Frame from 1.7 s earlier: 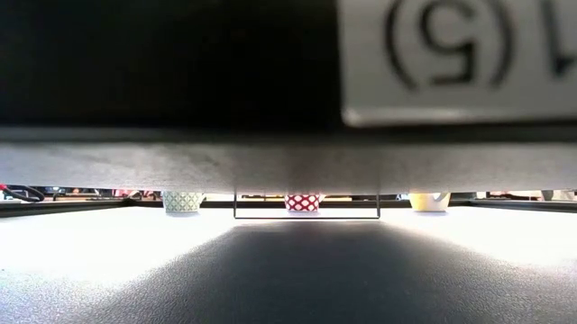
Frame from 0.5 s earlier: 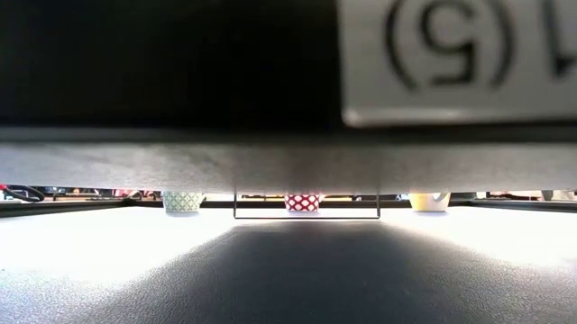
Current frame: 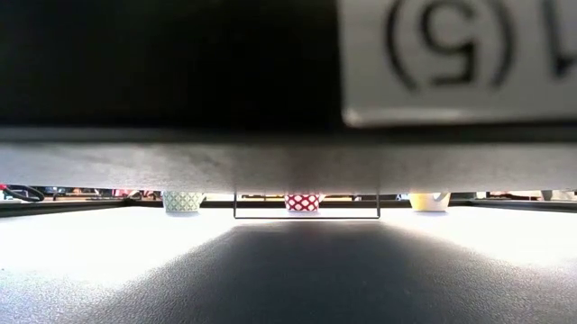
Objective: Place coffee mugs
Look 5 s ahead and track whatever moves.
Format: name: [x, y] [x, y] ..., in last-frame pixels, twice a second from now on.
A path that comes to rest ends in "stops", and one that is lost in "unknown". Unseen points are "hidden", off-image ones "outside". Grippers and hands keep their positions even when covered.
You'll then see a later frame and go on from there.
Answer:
grey patterned mug: hidden hidden hidden hidden hidden hidden hidden [567, 177] [546, 180] [535, 182] [538, 182]

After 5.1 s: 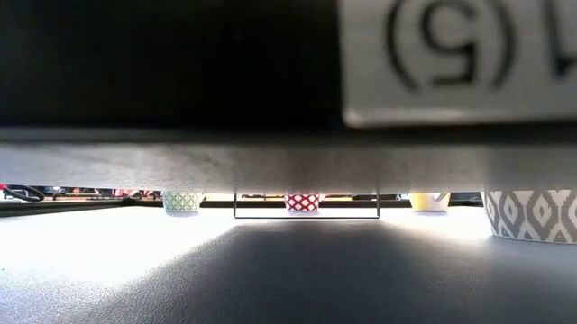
grey patterned mug: [538, 182] [544, 183] [551, 183] hidden hidden hidden hidden hidden hidden hidden hidden

